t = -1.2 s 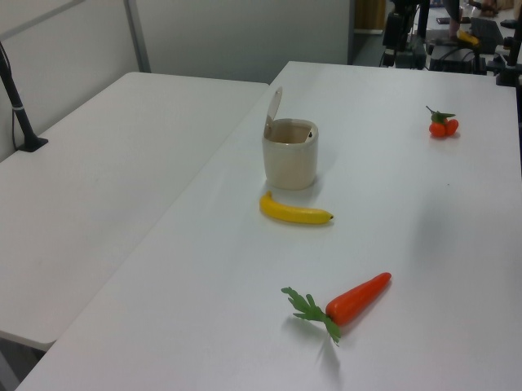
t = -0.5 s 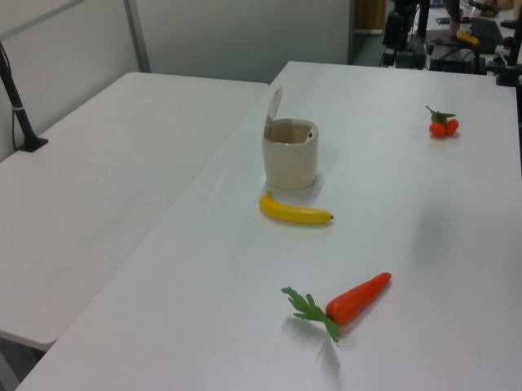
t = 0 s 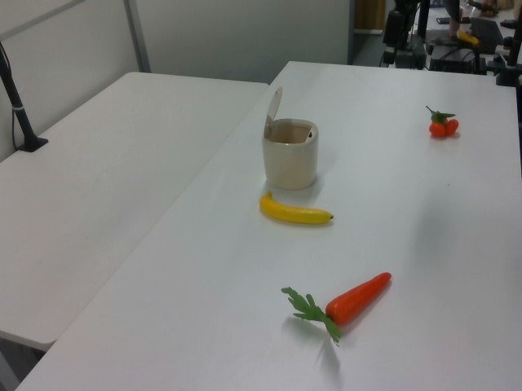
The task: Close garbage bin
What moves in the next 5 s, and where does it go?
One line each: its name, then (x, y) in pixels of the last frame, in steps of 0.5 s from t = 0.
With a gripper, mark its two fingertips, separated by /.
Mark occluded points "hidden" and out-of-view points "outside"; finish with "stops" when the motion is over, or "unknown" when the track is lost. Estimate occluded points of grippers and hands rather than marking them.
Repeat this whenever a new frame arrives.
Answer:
gripper: (400, 49)/(388, 63) (397, 55)/(389, 64) (393, 61)/(391, 63) (374, 60)/(373, 61) (350, 62)/(350, 62) (318, 58)/(318, 58) (294, 59)/(294, 59) (280, 73)/(280, 73) (274, 84)/(273, 84) (272, 83)/(272, 83) (280, 91)/(280, 91)

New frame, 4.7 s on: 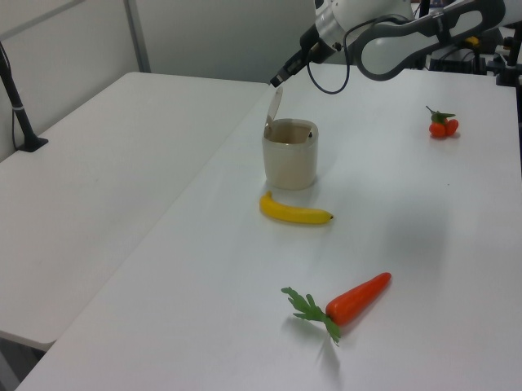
cream garbage bin lid: (274, 110) (280, 118) (285, 125) (288, 129) stops
gripper: (274, 84)/(274, 84) (285, 95)/(285, 95) (303, 108)/(303, 109) (309, 122)/(309, 122) (310, 126)/(310, 126) (310, 129)/(310, 129) (310, 130)/(310, 130) (310, 130)/(310, 130) (309, 122)/(309, 123) (342, 98)/(337, 103) (400, 60)/(390, 69)

